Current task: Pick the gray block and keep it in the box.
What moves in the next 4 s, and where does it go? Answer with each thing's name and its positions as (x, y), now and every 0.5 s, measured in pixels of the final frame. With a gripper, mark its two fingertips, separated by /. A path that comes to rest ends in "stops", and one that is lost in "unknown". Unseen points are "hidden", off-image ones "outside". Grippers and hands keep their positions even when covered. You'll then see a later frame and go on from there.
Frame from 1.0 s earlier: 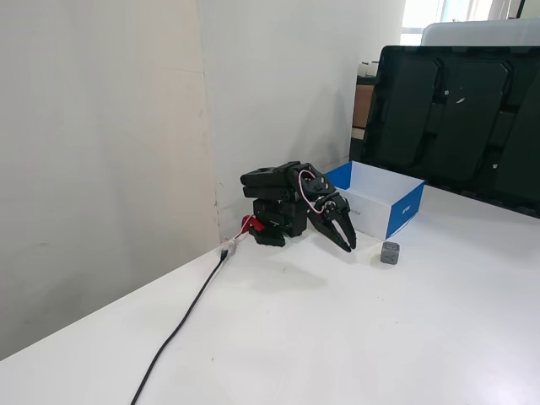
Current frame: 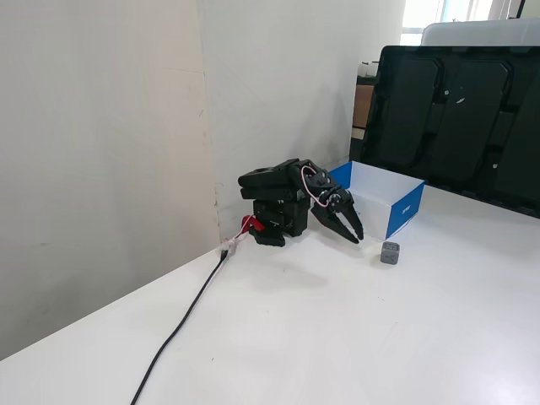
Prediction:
gray block: (390, 253) (390, 253) (390, 253) (390, 253) (393, 238) (389, 195) (376, 165) hidden hidden
black robot gripper: (358, 243)/(362, 239) (364, 245)/(382, 241) (370, 247)/(403, 244) (376, 249)/(424, 246) (383, 236)/(412, 237) (383, 199)/(399, 196) (372, 172)/(386, 163) (374, 176)/(393, 166) (373, 188)/(378, 185)

